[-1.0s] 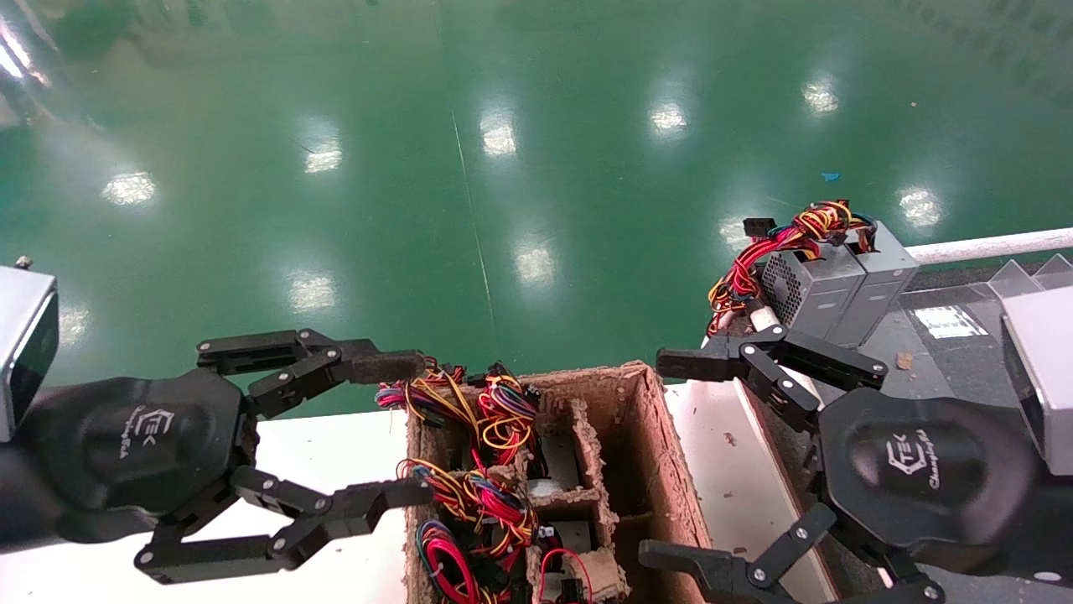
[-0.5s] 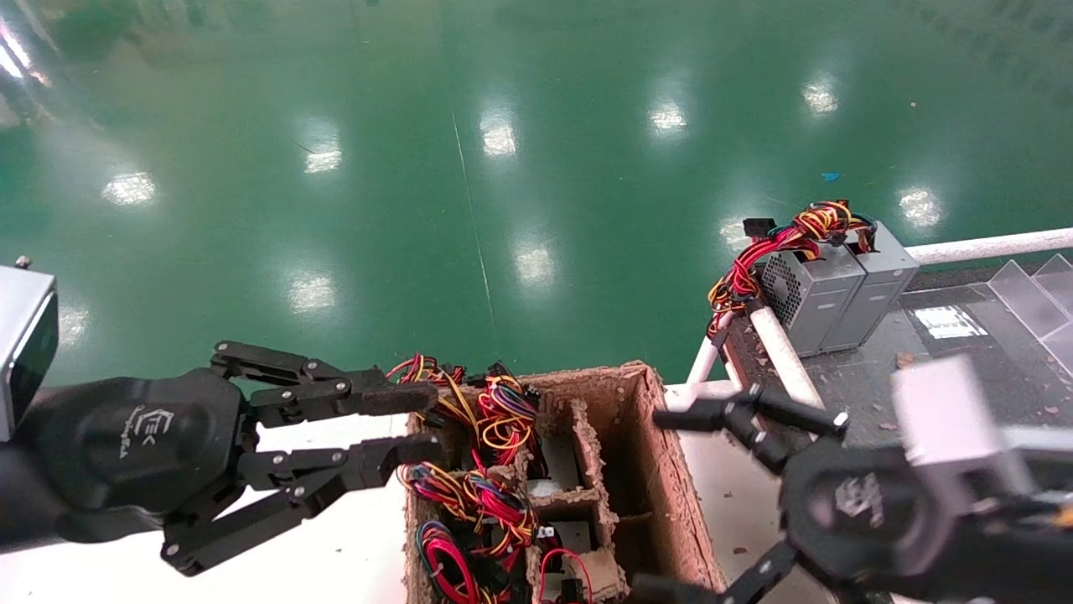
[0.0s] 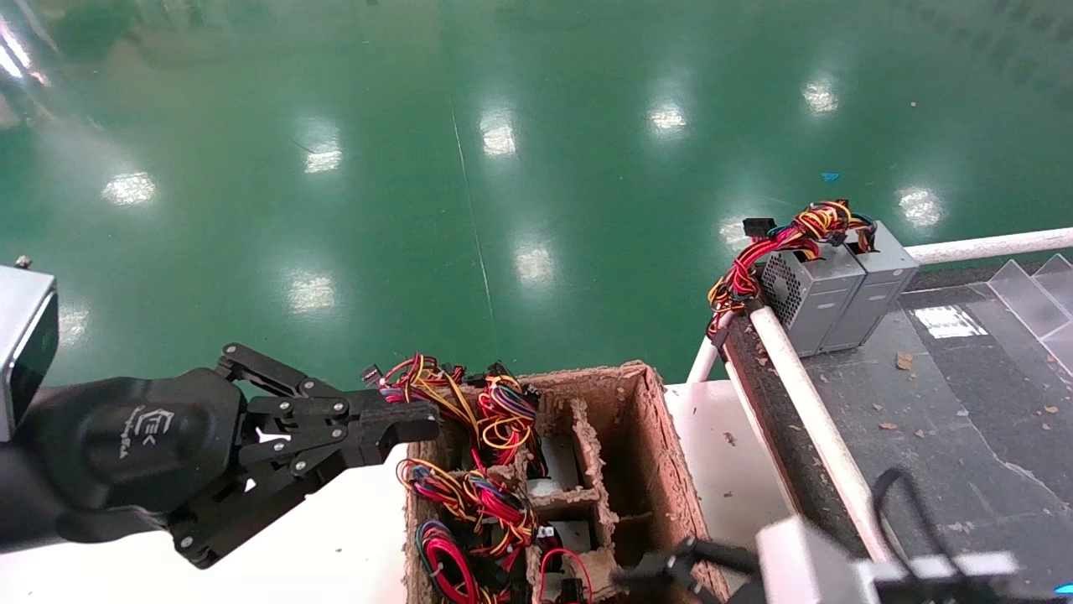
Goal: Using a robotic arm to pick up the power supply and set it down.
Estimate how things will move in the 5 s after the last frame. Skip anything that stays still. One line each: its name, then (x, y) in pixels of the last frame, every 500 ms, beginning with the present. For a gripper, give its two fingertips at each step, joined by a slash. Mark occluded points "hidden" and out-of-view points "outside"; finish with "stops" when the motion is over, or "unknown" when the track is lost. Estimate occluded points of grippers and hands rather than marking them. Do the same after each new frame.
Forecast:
grey power supply with coloured cables: hidden hidden hidden hidden hidden (654, 481) (784, 336) (906, 355) (948, 343) (935, 310) (922, 277)
robot's left gripper: (440, 430)/(440, 413) (440, 428)/(440, 415) (438, 449)/(437, 396) (423, 491)/(424, 365) (406, 520)/(409, 348) stops
robot's right gripper: outside outside outside outside outside (673, 417)/(676, 396) (877, 194)/(887, 177) (1036, 202)/(1048, 189) (1038, 217)/(1051, 206) (983, 167)/(994, 157) (924, 137)/(934, 127)

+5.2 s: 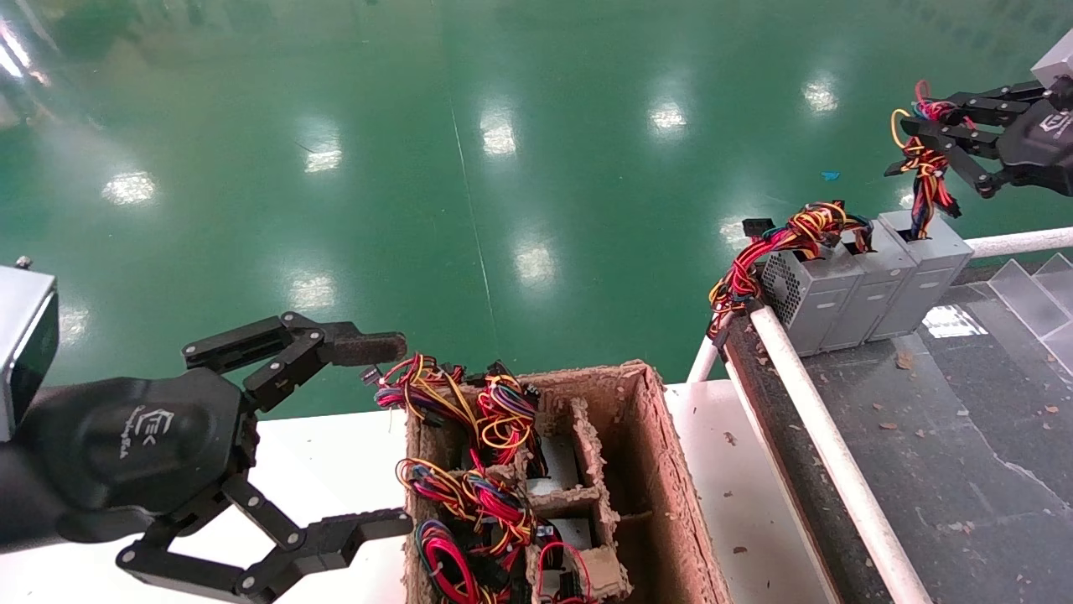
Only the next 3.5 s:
robot's right gripper: (911, 133)/(920, 123) (892, 142)/(908, 126) (879, 121)/(918, 85) (838, 148)/(891, 90) (778, 212)/(825, 140) (712, 323)/(743, 232) (653, 515)/(665, 375) (643, 576)/(650, 414)

